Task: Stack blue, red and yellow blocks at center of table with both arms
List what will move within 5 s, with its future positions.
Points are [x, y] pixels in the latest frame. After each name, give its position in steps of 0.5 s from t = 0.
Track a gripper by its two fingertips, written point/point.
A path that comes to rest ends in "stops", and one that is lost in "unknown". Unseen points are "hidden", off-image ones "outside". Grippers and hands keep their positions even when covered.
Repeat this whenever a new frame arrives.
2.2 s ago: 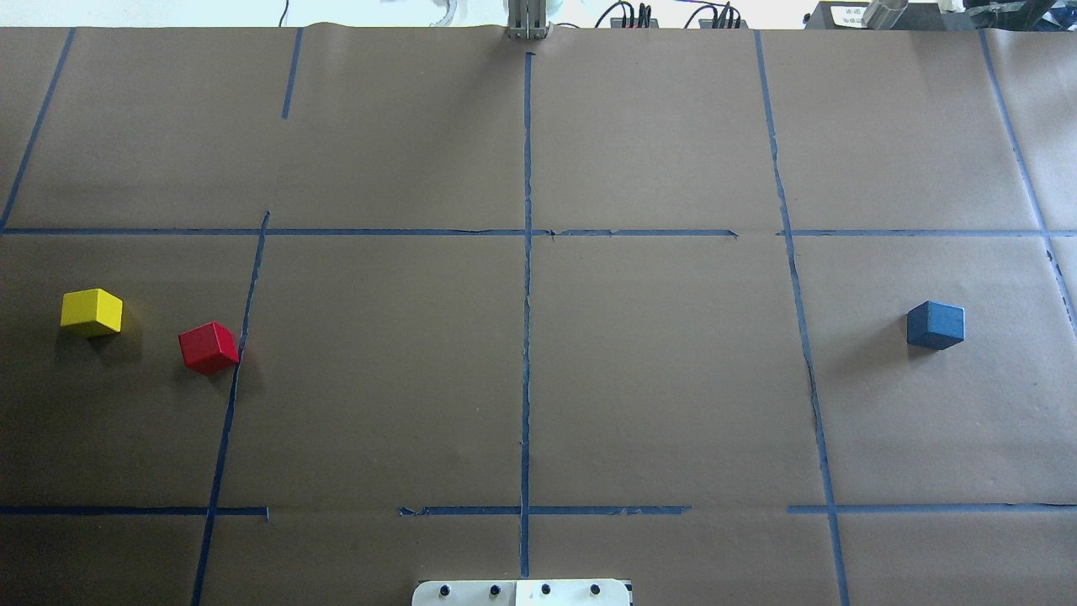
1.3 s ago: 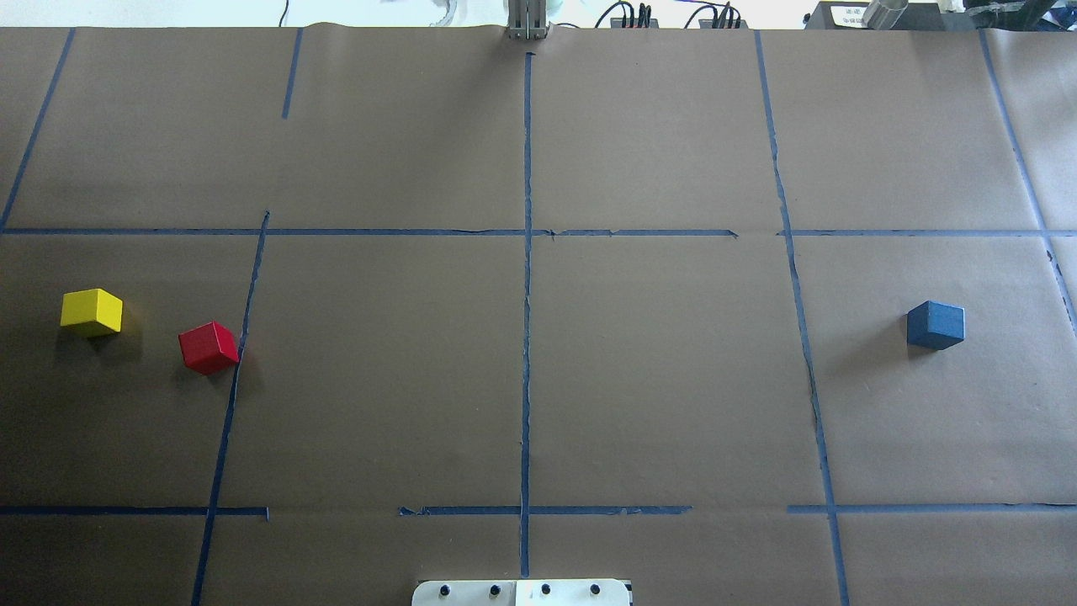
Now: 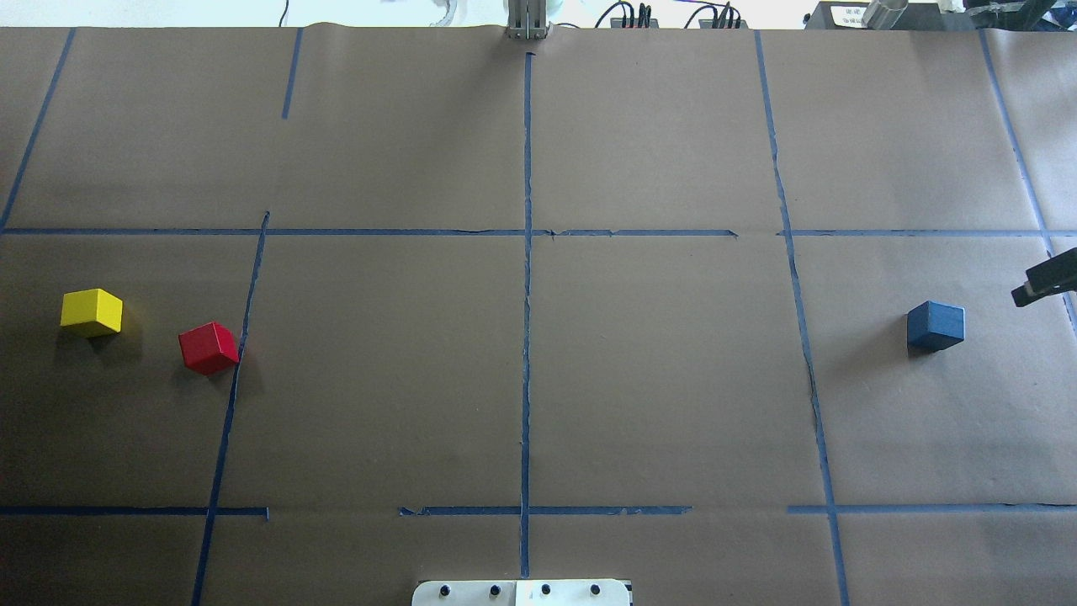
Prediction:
blue block: [936, 325] [936, 325] [936, 325] [936, 325] [938, 325] [861, 304] [721, 298] [567, 306] [546, 315] [525, 324] [518, 327]
robot's right gripper: [1021, 302]/outside [949, 302]/[1013, 310] [919, 311]/[983, 320] [915, 319]/[977, 327] [921, 327]/[962, 332] [852, 299]/[888, 304] [669, 304]/[705, 310] [540, 301]/[576, 309] [517, 314]/[552, 320] [501, 325]/[541, 330] [506, 304]/[571, 312]

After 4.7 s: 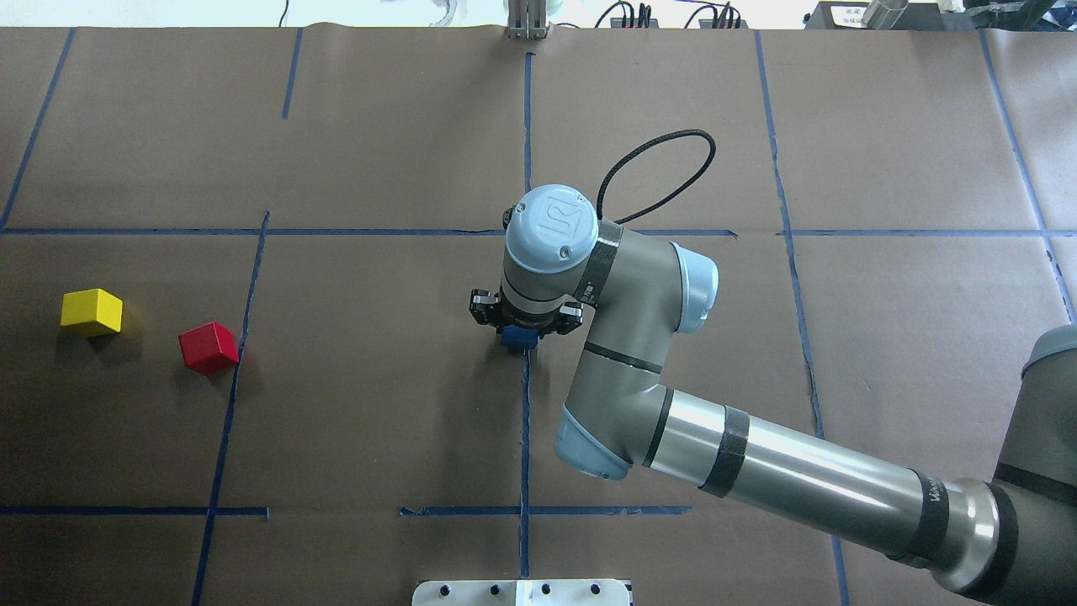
red block: [209, 347] [209, 347] [209, 347] [209, 347] [209, 347] [216, 345] [240, 339] [377, 312] [460, 305] [487, 313] [513, 322]
robot's left gripper: outside outside [24, 307]/[85, 291] [142, 346]/[202, 324] [170, 356]/[230, 335] [186, 351]/[239, 333] [230, 341]/[265, 329] [373, 304]/[411, 294] [478, 300]/[517, 298] [485, 307]/[524, 310] [498, 318]/[536, 322]
robot's right gripper: [494, 323]/[545, 328] [536, 295]/[604, 305] [642, 313]/[710, 320] [662, 323]/[729, 329] [659, 329]/[726, 335] [656, 331]/[724, 337] [663, 326]/[731, 332] [717, 306]/[784, 312] [775, 289]/[842, 292] stops

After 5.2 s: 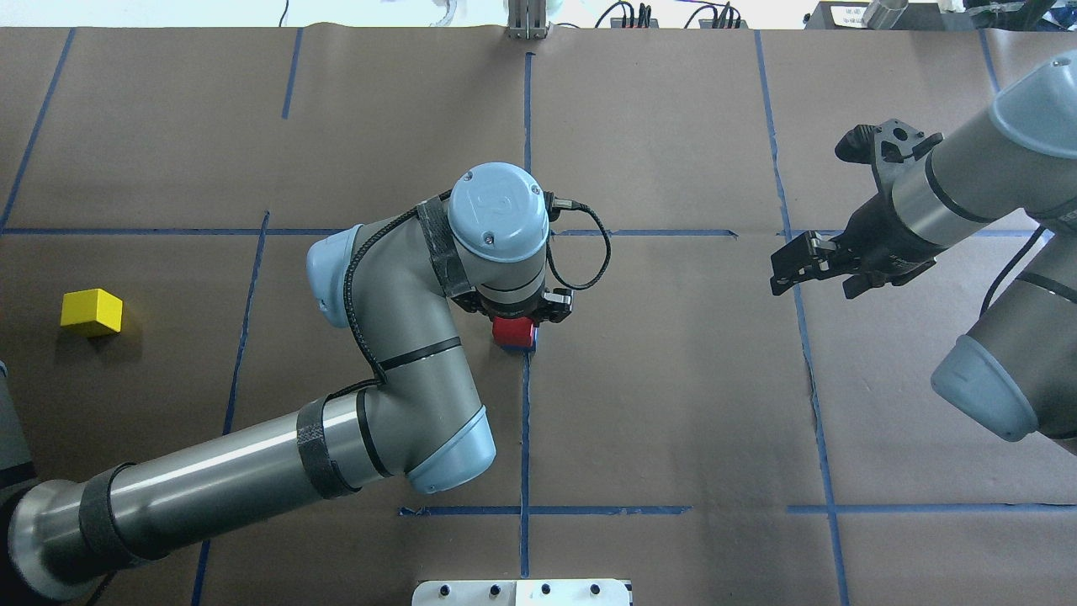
robot's left gripper: [499, 318]/[537, 323] [500, 314]/[538, 319] [500, 310]/[539, 316] [491, 306]/[556, 317] [439, 272]/[508, 283] [263, 247]/[329, 267] [61, 268]/[133, 277] [1, 283]/[72, 273] [24, 287]/[88, 272] [58, 312]/[121, 299] [57, 316]/[120, 305]

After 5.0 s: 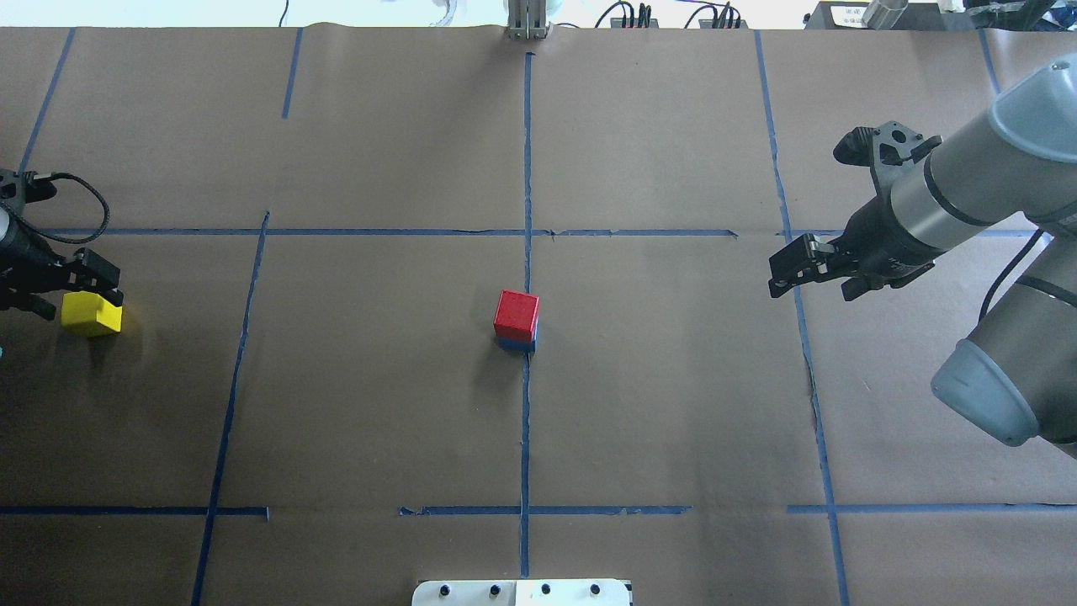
yellow block: [91, 311] [91, 311] [148, 272] [276, 262] [433, 300] [503, 300] [512, 303] stops
robot's left gripper: [57, 316]/[120, 305] [63, 319]/[122, 310] [123, 285]/[160, 280] [269, 255]/[307, 255] [415, 295]/[455, 299] [485, 299]/[526, 304] [496, 302]/[537, 308] [500, 308]/[541, 313] [501, 306]/[542, 311] [498, 301]/[539, 306] [489, 293]/[549, 301]
robot's right gripper: [774, 290]/[841, 293] [775, 291]/[842, 294] [782, 288]/[849, 291] [830, 268]/[898, 274] [871, 276]/[939, 276] stops

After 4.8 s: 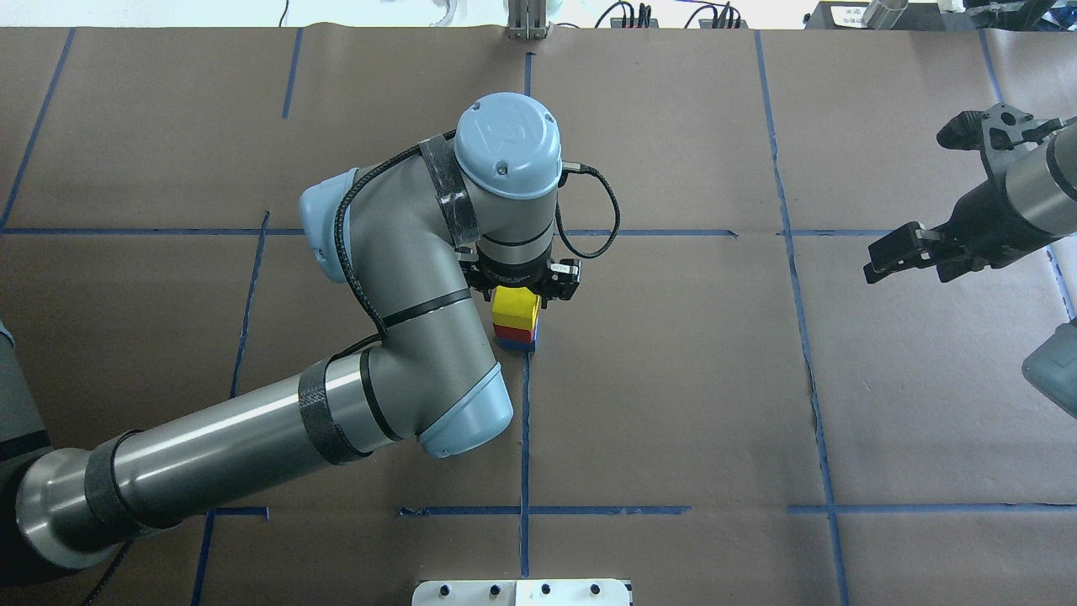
robot's left gripper: [495, 298]/[542, 304] [479, 275]/[552, 283] [360, 255]/[439, 263] [140, 246]/[214, 272] outside outside outside outside outside outside outside
robot's right gripper: [869, 276]/[937, 275] [872, 275]/[940, 274] [926, 269]/[994, 266] [1074, 271]/outside outside outside outside outside outside outside outside

